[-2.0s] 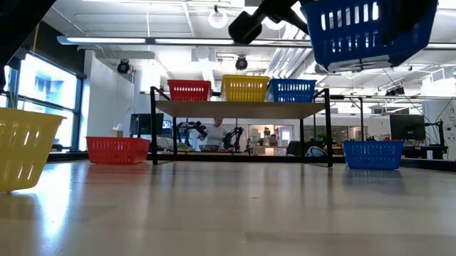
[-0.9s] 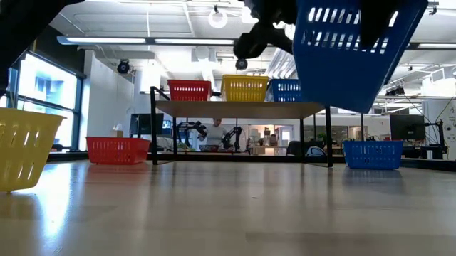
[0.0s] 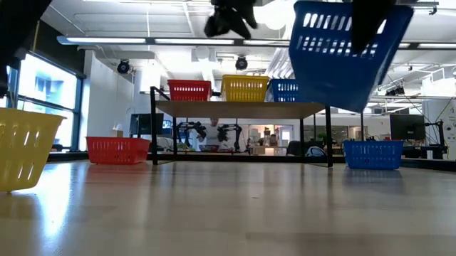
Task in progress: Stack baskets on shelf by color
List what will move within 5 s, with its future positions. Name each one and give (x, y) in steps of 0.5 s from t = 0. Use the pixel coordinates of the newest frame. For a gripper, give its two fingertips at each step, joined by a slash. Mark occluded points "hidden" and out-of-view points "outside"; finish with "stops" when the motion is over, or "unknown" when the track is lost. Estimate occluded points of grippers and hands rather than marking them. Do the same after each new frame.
blue plastic basket: (347, 54) (304, 43) (289, 23) (289, 34) (291, 51) (290, 66) (291, 72) (292, 74) (294, 74) (291, 79) (291, 82)
robot's left gripper: (250, 43)/(255, 36) (214, 15)/(217, 9) (197, 16)/(200, 10) (189, 22)/(192, 17) stops
robot's right gripper: (359, 49)/(359, 49) (309, 43)/(309, 43) (292, 28)/(292, 28) (297, 44)/(297, 44) (300, 59)/(300, 59) (301, 73)/(301, 73) (301, 81)/(301, 81) (304, 82)/(304, 82) stops

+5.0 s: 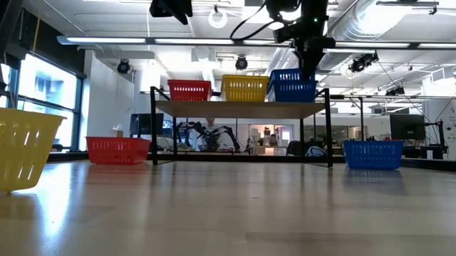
robot's left gripper: (186, 24)/(190, 18) (186, 24)/(190, 18) (185, 7)/(187, 0) outside (126, 34)/(124, 32) (127, 75)/(125, 77) (138, 89)/(137, 93) (123, 101)/(122, 105) (118, 107)/(115, 108) (116, 120)/(114, 123) (115, 134)/(112, 137)
robot's right gripper: (305, 82)/(303, 81) (299, 65)/(298, 65) (301, 52)/(300, 51) (304, 53)/(304, 53) (304, 53)/(304, 53) (301, 52)/(301, 52) (300, 52)/(301, 52) (300, 52)/(300, 52) (296, 52)/(296, 52) stops

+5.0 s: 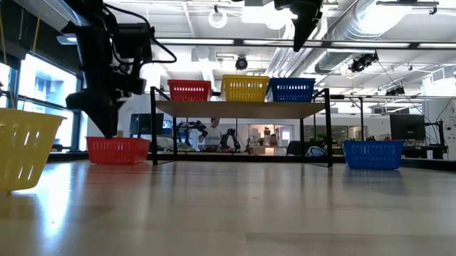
red plastic basket: (118, 150) (118, 150) (115, 149) (121, 110) (126, 72) (142, 47) (175, 43) (185, 60) (187, 73) (188, 81) (189, 85)
robot's left gripper: (115, 134)/(112, 137) (110, 143)/(107, 146) (106, 146)/(106, 147) (100, 121)/(100, 121) (112, 82)/(112, 82) (144, 27)/(144, 27) (173, 32)/(173, 32) (178, 57)/(178, 57) (180, 72)/(180, 72) (181, 73)/(181, 74) (185, 62)/(184, 63)

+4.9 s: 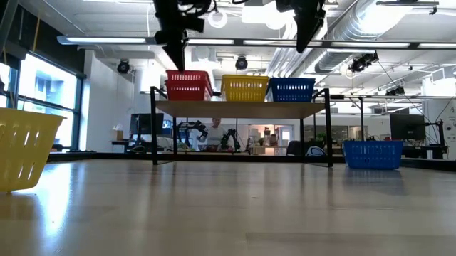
robot's left gripper: (181, 68)/(180, 70) (191, 39)/(192, 36) (173, 33)/(173, 26) (150, 50)/(149, 43) (150, 52)/(148, 45) (148, 51)/(146, 44) (151, 50)/(148, 44) (156, 49)/(153, 43) stops
robot's right gripper: (299, 51)/(300, 52) (300, 46)/(300, 47) (306, 42)/(306, 43) (307, 30)/(309, 33) (311, 19)/(314, 22) (331, 34)/(333, 36) (377, 67)/(377, 67) (397, 106)/(394, 105) (374, 128)/(370, 123) (383, 141)/(379, 136) (380, 140)/(377, 135)

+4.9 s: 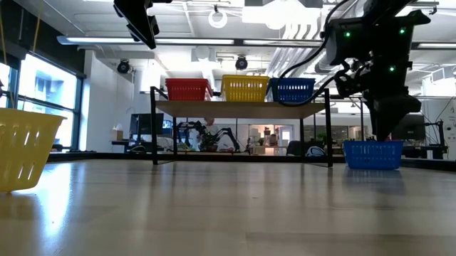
blue plastic basket: (373, 154) (373, 154) (373, 154) (373, 154) (369, 151) (374, 129) (393, 105) (381, 92) (348, 60) (319, 49) (289, 37)
robot's left gripper: (156, 50)/(153, 45) (155, 51)/(152, 45) (155, 50)/(152, 45) (156, 50)/(152, 45) (155, 51)/(151, 45) (150, 52)/(147, 47) (146, 53)/(142, 48) (146, 53)/(143, 48) (146, 53)/(143, 48) (147, 53)/(145, 47) (148, 53)/(147, 47)
robot's right gripper: (380, 140)/(377, 135) (380, 140)/(377, 135) (378, 142)/(376, 137) (379, 153)/(376, 148) (373, 145)/(372, 144) (372, 122)/(372, 121) (385, 91)/(385, 91) (368, 78)/(368, 78) (338, 45)/(338, 45) (312, 12)/(312, 12) (292, 21)/(292, 21)

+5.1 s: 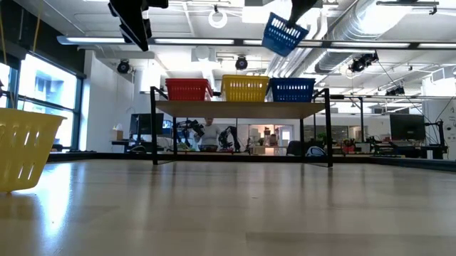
blue plastic basket: (284, 35) (287, 65) (291, 68) (292, 71) (292, 75) (291, 81) (291, 87) stops
robot's left gripper: (148, 53)/(147, 47) (149, 55)/(148, 49) (148, 55)/(148, 50) (149, 55)/(148, 50) (149, 55)/(148, 50) (148, 55)/(148, 50) (146, 55)/(146, 49) (118, 51)/(120, 44) (75, 58)/(81, 52) outside/(6, 68) outside
robot's right gripper: (289, 27)/(289, 27) (291, 57)/(291, 57) (296, 61)/(296, 61) (296, 65)/(296, 65) (297, 65)/(297, 65) (297, 63)/(297, 62) (293, 57)/(295, 57) (278, 42)/(281, 45) stops

